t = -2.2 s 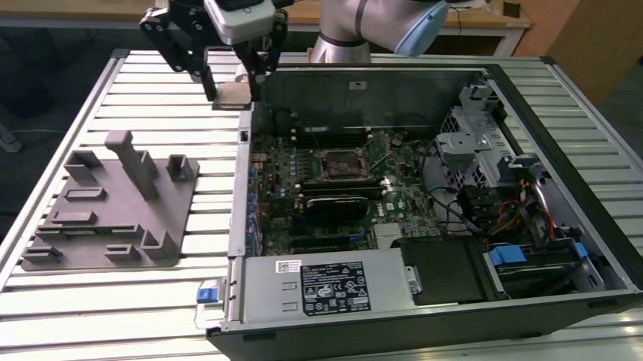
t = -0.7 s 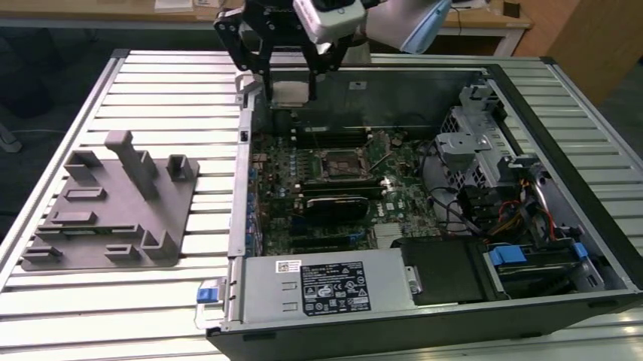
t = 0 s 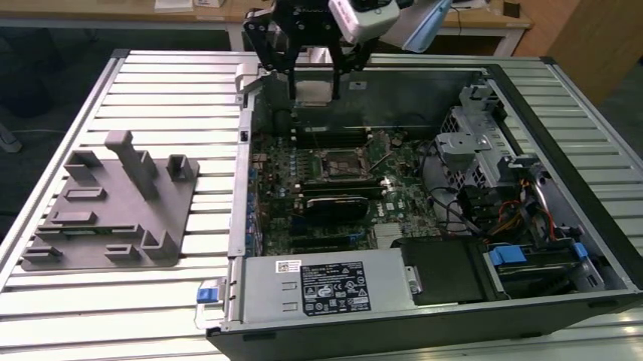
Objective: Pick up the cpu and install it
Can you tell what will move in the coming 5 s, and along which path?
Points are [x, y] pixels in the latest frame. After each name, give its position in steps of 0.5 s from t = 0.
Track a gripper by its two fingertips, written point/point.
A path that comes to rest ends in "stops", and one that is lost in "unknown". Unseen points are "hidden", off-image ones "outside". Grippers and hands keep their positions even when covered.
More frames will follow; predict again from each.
silver cpu chip: [313, 93] [323, 93] [328, 94] [328, 96] [328, 98] [328, 99] [330, 103] [334, 106] [337, 110] [341, 115] [344, 120]
gripper: [332, 95]/[296, 95] [343, 95]/[307, 95] [346, 95]/[310, 95] [345, 96]/[310, 96] [345, 100]/[310, 100] [344, 101]/[310, 101] [345, 104]/[313, 104] [348, 108]/[317, 108] [353, 112]/[321, 112] [356, 117]/[325, 117] [358, 122]/[328, 122]

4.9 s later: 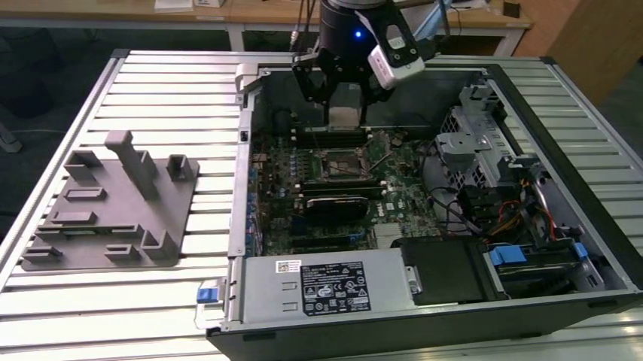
silver cpu chip: [344, 119] [345, 124] [346, 127] [346, 130] [346, 133] [346, 136] [346, 138] [346, 141] [347, 144] stops
gripper: [358, 121]/[328, 121] [359, 125]/[329, 125] [358, 130]/[329, 130] [357, 134]/[328, 134] [357, 136]/[328, 136] [357, 138]/[329, 138] [357, 140]/[330, 140] [358, 143]/[331, 143] [359, 145]/[332, 146] stops

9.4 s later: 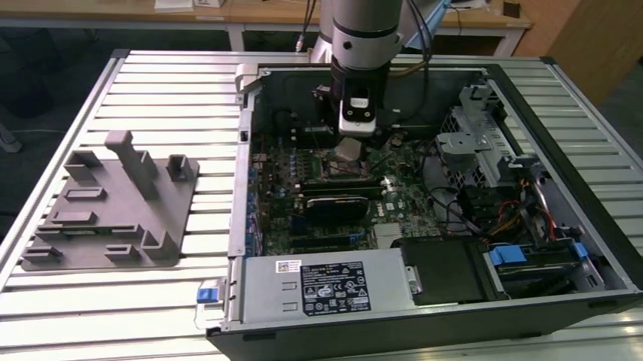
gripper: [361, 157]/[339, 145] [361, 158]/[340, 145] [360, 159]/[341, 145] [360, 161]/[342, 145] [359, 162]/[343, 145] [358, 163]/[344, 145] [357, 164]/[345, 146] [356, 165]/[346, 146] stops

